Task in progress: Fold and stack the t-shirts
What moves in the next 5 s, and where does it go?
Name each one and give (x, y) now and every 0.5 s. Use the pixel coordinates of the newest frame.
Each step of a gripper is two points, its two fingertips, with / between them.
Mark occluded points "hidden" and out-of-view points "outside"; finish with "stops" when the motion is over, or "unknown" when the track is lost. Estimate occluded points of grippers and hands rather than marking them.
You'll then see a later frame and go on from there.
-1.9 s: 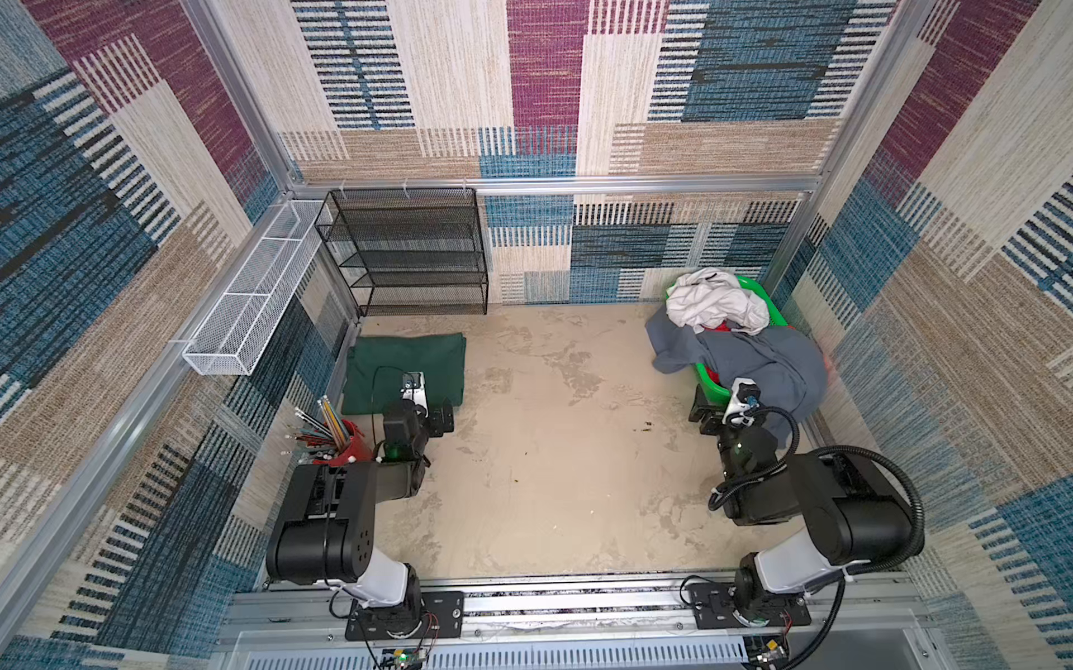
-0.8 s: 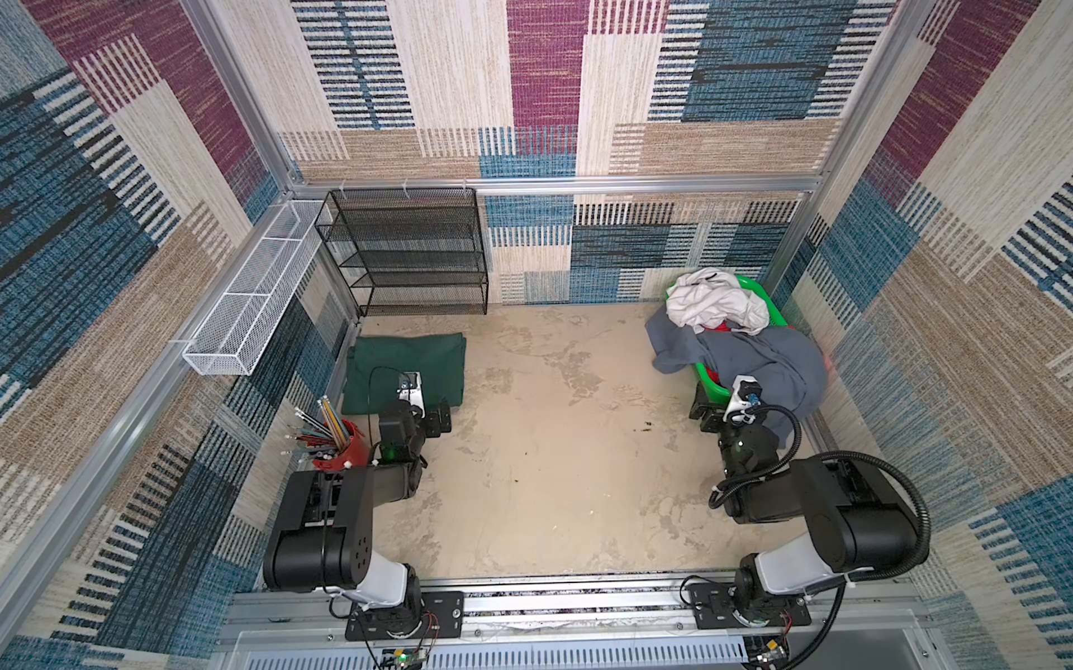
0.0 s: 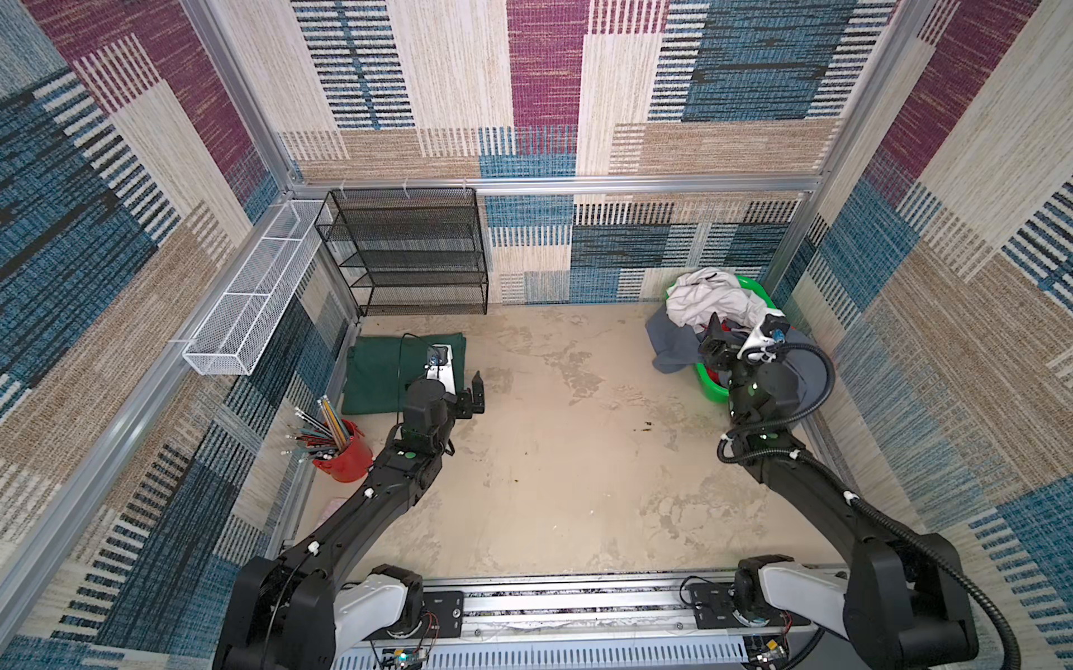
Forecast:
white t-shirt with black print: (714, 301) (714, 301) (714, 301) (709, 296) (674, 305) (615, 387) (598, 407) (597, 407) (594, 408) (589, 410) (559, 417)
left gripper: (480, 372)/(448, 375) (506, 380)/(491, 382) (511, 385)/(496, 385) (510, 387)/(495, 387) (503, 385)/(486, 389) (481, 396)/(465, 401) (502, 418)/(487, 419) (559, 448)/(548, 442) (557, 448)/(549, 443) (540, 440)/(536, 437) (494, 439)/(490, 436)
right gripper: (713, 315)/(736, 322) (677, 303)/(687, 286) (676, 310)/(686, 295) (697, 290)/(702, 285) (635, 263)/(639, 260) (547, 330)/(559, 320) (579, 341)/(594, 329) (633, 385)/(650, 377) (644, 395)/(661, 388) (644, 397)/(661, 388) (630, 402)/(646, 391)

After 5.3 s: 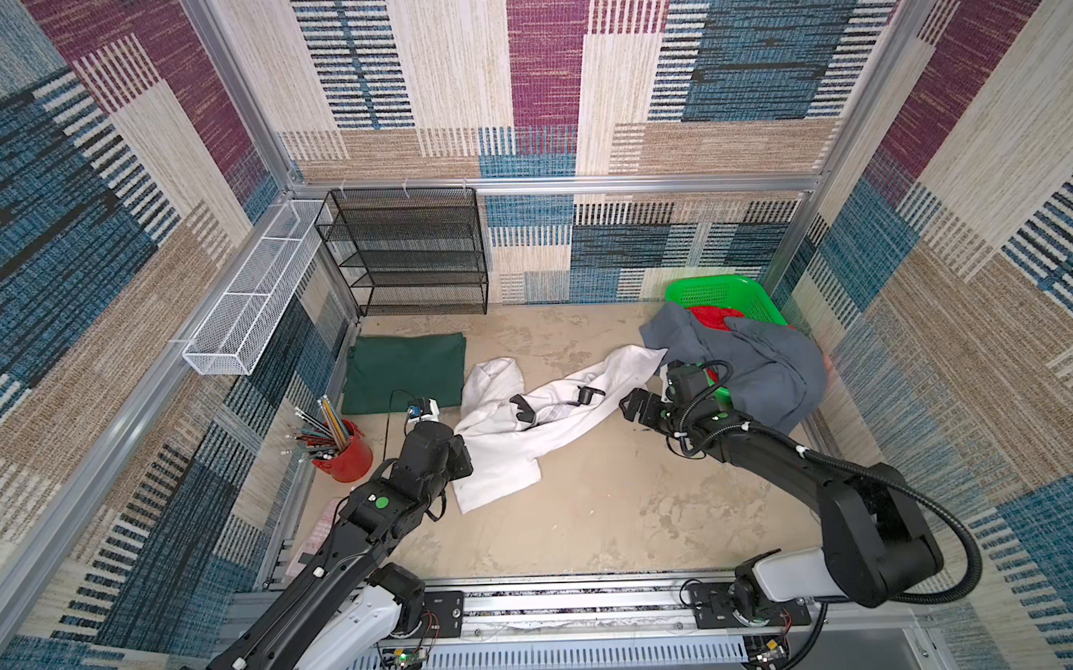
white t-shirt with black print: (536, 422) (528, 425) (528, 424) (527, 417) (544, 349) (544, 349) (556, 418) (561, 443) stops
left gripper: (463, 439)/(458, 437) (453, 439)/(448, 437) (453, 439)/(448, 437) (459, 412)/(454, 410) (459, 307)/(454, 305) (445, 330)/(440, 329) (437, 448)/(432, 447) (442, 452)/(425, 451) (465, 399)/(449, 392) (492, 354)/(483, 338) (501, 353)/(494, 336)
right gripper: (620, 405)/(635, 392) (615, 387)/(625, 372) (625, 385)/(630, 377) (628, 367)/(631, 362) (633, 283)/(636, 279) (647, 326)/(650, 322) (661, 455)/(665, 450) (655, 454)/(665, 439) (643, 395)/(655, 377) (633, 347)/(643, 330) (632, 348)/(638, 334)

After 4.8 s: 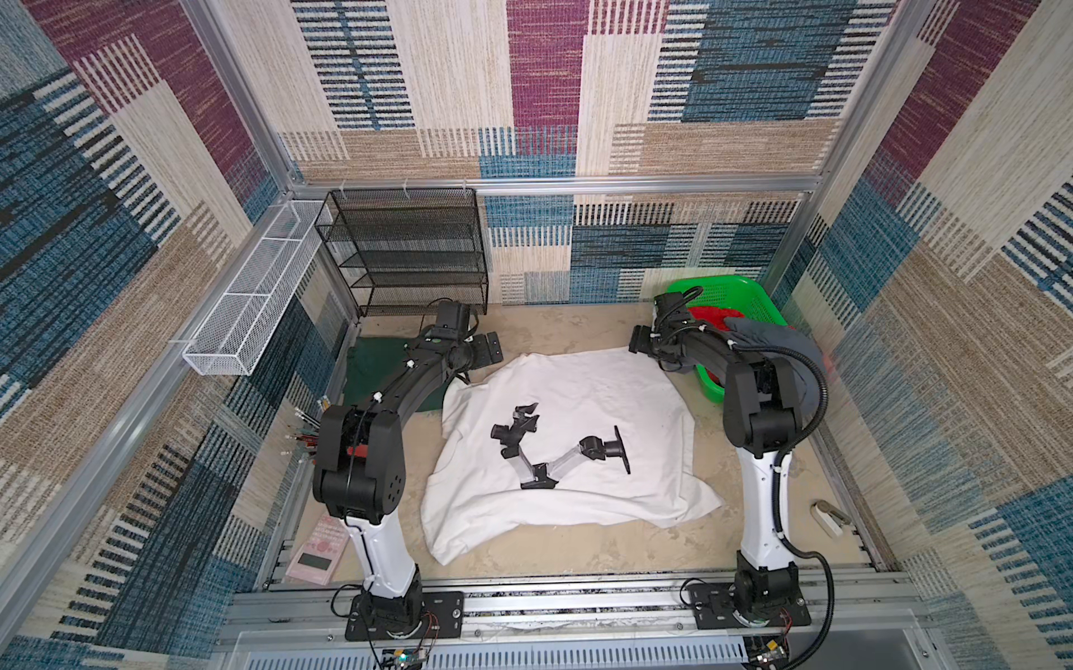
right gripper: (630, 345)/(639, 328) (634, 352)/(637, 343) (610, 360)/(614, 355) (600, 378)/(604, 365) (604, 355)/(612, 339) (599, 363)/(605, 349) (595, 369)/(600, 357) (594, 370)/(599, 361) (594, 371)/(597, 365) (602, 368)/(605, 363) (615, 361)/(619, 355)

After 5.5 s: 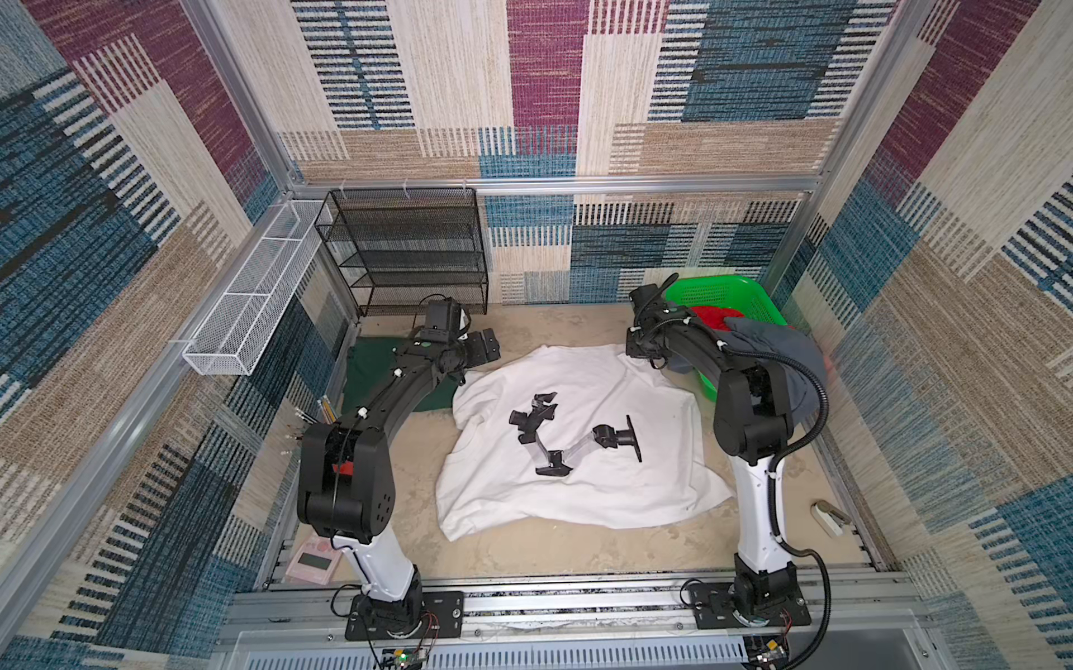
left gripper: (498, 347)/(490, 330) (498, 347)/(490, 330) (498, 348)/(490, 332) (502, 345)/(494, 327) (504, 352)/(498, 334) (507, 366)/(503, 348) (499, 364)/(495, 358) (487, 366)/(483, 363) (488, 369)/(484, 365) (495, 374)/(491, 368) (496, 362)/(493, 358)
right gripper: (629, 353)/(632, 348) (625, 360)/(629, 352) (642, 345)/(646, 342) (664, 329)/(667, 326) (671, 321)/(675, 318) (668, 319)/(671, 315) (663, 314)/(667, 311) stops

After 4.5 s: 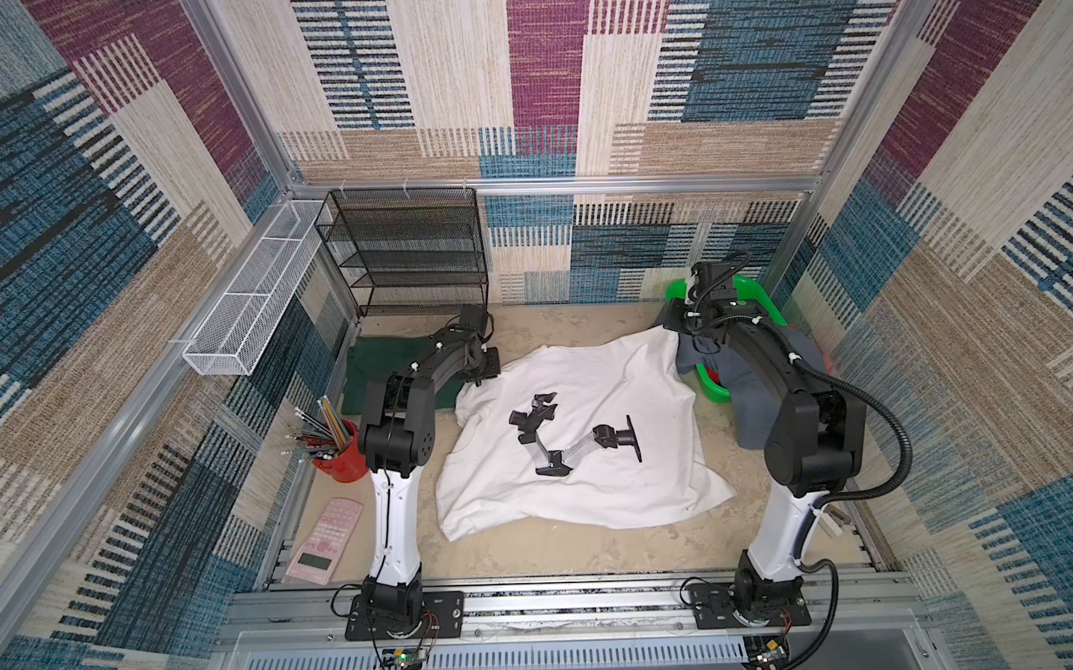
left gripper: (495, 374)/(491, 368) (496, 362)/(493, 358) (486, 360)/(483, 357) (486, 371)/(482, 367) (486, 382)/(481, 377) (506, 360)/(501, 347) (512, 366)/(508, 355) (514, 360)/(511, 355) (512, 337)/(508, 334) (515, 365)/(511, 362) (523, 414)/(520, 410)
right gripper: (659, 327)/(662, 323) (659, 322)/(662, 318) (662, 320)/(666, 317) (671, 348)/(675, 343) (681, 375)/(684, 370) (679, 379)/(682, 372) (675, 374)/(678, 369) (674, 360)/(677, 355) (663, 324)/(666, 320) (667, 330)/(671, 327) (677, 362)/(681, 357)

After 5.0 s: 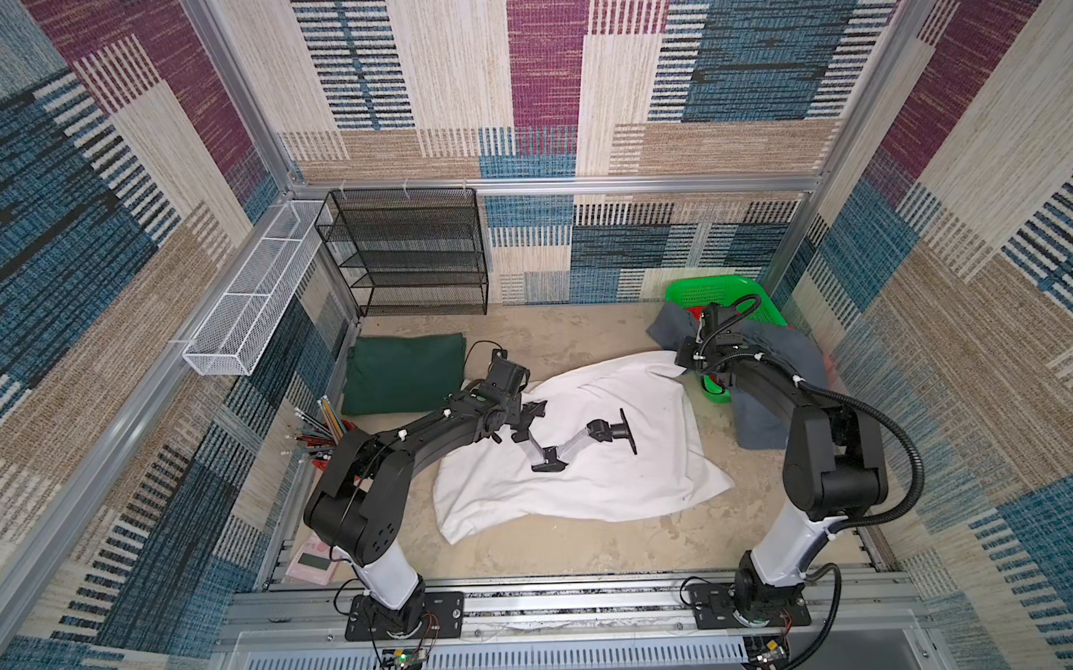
left gripper: (523, 414)/(520, 410) (511, 434)/(508, 430) (508, 432)/(501, 425) (497, 418)/(490, 403) (470, 413)/(462, 399) (464, 427)/(459, 418) (462, 417)/(454, 404) (459, 406)/(450, 390) (458, 404)/(447, 385) (459, 413)/(446, 394) (459, 417)/(446, 397)
right gripper: (677, 362)/(681, 357) (687, 374)/(691, 368) (691, 387)/(697, 374) (661, 382)/(673, 363) (578, 376)/(590, 362) (533, 386)/(545, 371) (526, 392)/(537, 377) (519, 398)/(528, 382) (512, 400)/(520, 384) (507, 395)/(511, 380) (510, 400)/(511, 386)

